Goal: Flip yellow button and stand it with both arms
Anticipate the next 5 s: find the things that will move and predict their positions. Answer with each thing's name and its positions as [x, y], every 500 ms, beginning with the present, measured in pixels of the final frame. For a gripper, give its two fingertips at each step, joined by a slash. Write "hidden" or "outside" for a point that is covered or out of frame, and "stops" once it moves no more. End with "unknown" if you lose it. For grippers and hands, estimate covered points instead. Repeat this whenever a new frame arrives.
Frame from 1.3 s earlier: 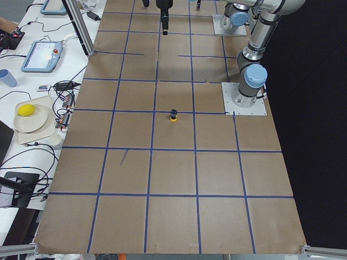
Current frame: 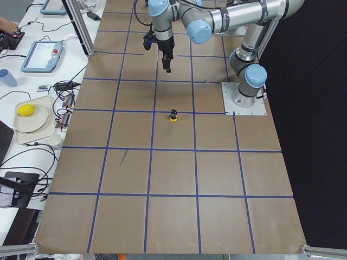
robot's left gripper: [170, 74]/[172, 61] [170, 98]/[174, 86] [171, 113]/[177, 101] [169, 119]/[176, 108] [171, 120]/[176, 111] [174, 116]/[176, 112] [170, 98]/[172, 94] [173, 70]/[174, 65] [172, 34]/[172, 28] [170, 7]/[169, 1] outside

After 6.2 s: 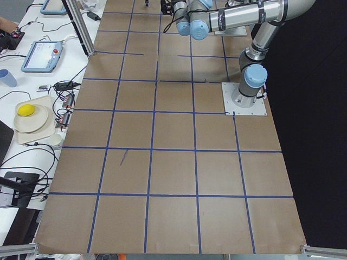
robot's left gripper: outside outside outside outside outside outside [172, 8]/outside [171, 31]/[170, 14] [165, 48]/[164, 31] [161, 52]/[161, 37] [161, 49]/[162, 36]

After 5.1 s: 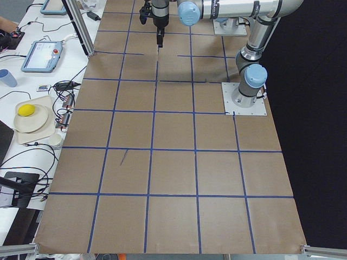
robot's right gripper: outside outside outside [171, 1]/[175, 0] outside outside outside outside outside outside [166, 0]/outside

